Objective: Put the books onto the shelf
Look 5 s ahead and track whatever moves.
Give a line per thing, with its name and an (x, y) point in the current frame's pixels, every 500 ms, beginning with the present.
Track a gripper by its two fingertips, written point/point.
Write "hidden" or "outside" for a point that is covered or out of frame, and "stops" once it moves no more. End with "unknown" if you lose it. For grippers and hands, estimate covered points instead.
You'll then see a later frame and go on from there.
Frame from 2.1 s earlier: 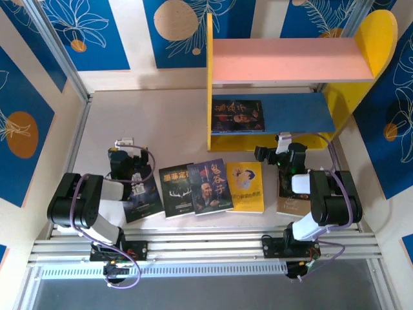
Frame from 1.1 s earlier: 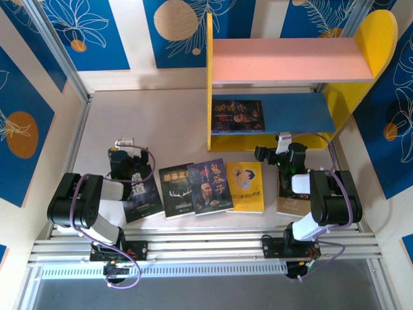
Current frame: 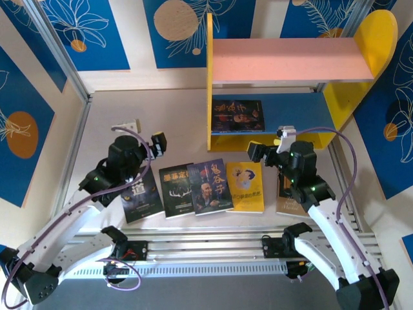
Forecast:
dark purple book with portrait: (210, 187) (210, 187) (210, 187) (210, 187) (210, 187) (211, 187) (212, 187) (214, 186) (216, 184) (217, 181) (200, 169)
robot's left gripper: (134, 137)/(159, 134) (160, 174)/(184, 171) (172, 183)/(195, 180) (182, 188)/(204, 185) (187, 191)/(208, 189) (188, 193)/(209, 191) (189, 192)/(210, 190) (198, 190)/(216, 188) (203, 184)/(214, 183) (205, 182)/(210, 182) (199, 175)/(202, 175)
robot's right gripper: (252, 142)/(275, 141) (236, 171)/(254, 171) (230, 180)/(245, 180) (224, 181)/(237, 181) (223, 183)/(233, 182) (223, 185)/(228, 185) (225, 184)/(227, 184) (227, 183)/(228, 183) (227, 182)/(229, 182) (225, 183)/(230, 183) (227, 174)/(233, 174)

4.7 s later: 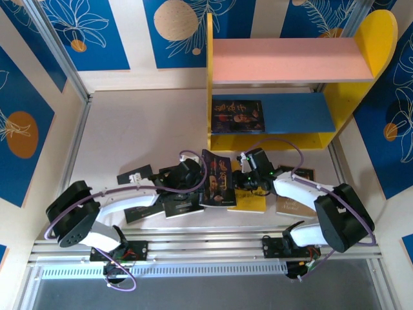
dark purple book with portrait: (217, 180) (188, 163) (182, 146) (175, 130) (178, 126) (188, 132) (198, 137) (214, 142) (221, 145) (218, 147) (214, 147)
robot's left gripper: (206, 181)/(208, 181) (183, 167)/(186, 166) (158, 146)/(161, 145) (166, 135)/(169, 134) (176, 141)/(178, 140) (177, 144)/(179, 143) (168, 142)/(182, 137) (158, 132)/(176, 130) (174, 148)/(190, 149) (192, 153)/(202, 154) (197, 151)/(199, 151)
robot's right gripper: (226, 182)/(232, 183) (228, 166)/(233, 167) (205, 159)/(212, 164) (190, 151)/(197, 159) (189, 146)/(192, 154) (195, 148)/(196, 151) (212, 151)/(213, 152) (229, 153)/(231, 153) (237, 154)/(238, 154) stops

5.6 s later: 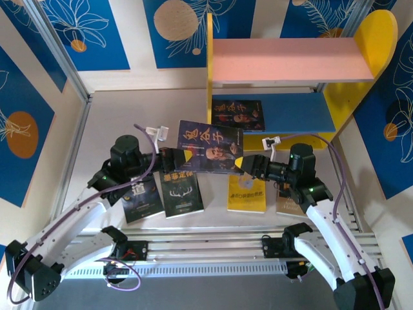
dark purple book with portrait: (210, 147) (209, 148) (212, 146) (230, 145) (242, 137) (249, 125) (250, 115) (247, 113) stops
robot's left gripper: (189, 153)/(191, 153) (188, 155)/(190, 155) (191, 152)/(194, 152) (182, 150)/(190, 149) (167, 154)/(178, 154) (166, 156)/(177, 155) (167, 156)/(177, 156) (167, 159)/(177, 158) (167, 161)/(177, 159) (166, 161)/(176, 159) (164, 163)/(174, 162)
robot's right gripper: (236, 161)/(242, 164) (234, 163)/(237, 165) (237, 159)/(238, 159) (255, 159)/(256, 159) (266, 154)/(267, 154) (274, 136)/(275, 137) (276, 125)/(277, 125) (271, 120)/(272, 121) (266, 117)/(267, 118) (266, 116)/(272, 119) (269, 116)/(277, 119)

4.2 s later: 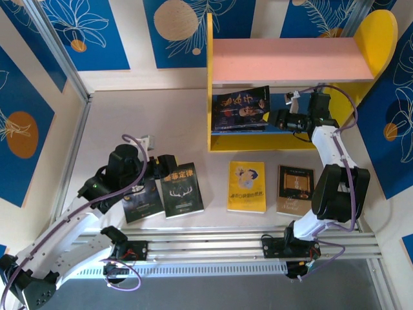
robot's right gripper: (265, 117)/(266, 117) (269, 117)/(276, 120) (268, 115)/(275, 117) (267, 116)/(272, 117) (262, 114)/(266, 115) stops

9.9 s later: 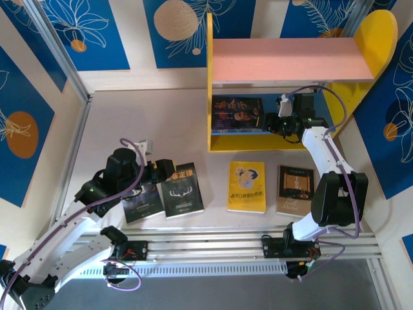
robot's left gripper: (163, 166)/(175, 164) (163, 166)/(175, 164) (163, 166)/(174, 164) (164, 166)/(175, 165) (165, 166)/(176, 165) (164, 166)/(175, 165) (164, 166)/(175, 165) (163, 167)/(175, 165) (163, 167)/(175, 165) (162, 168)/(173, 166) (158, 176)/(171, 173)
robot's right gripper: (258, 123)/(266, 125) (258, 123)/(266, 125) (258, 122)/(267, 124) (240, 132)/(249, 133) (218, 141)/(227, 140) (213, 137)/(222, 137) (212, 134)/(220, 134) (212, 134)/(220, 134) (212, 134)/(220, 134) (213, 132)/(222, 132) (213, 140)/(222, 138)

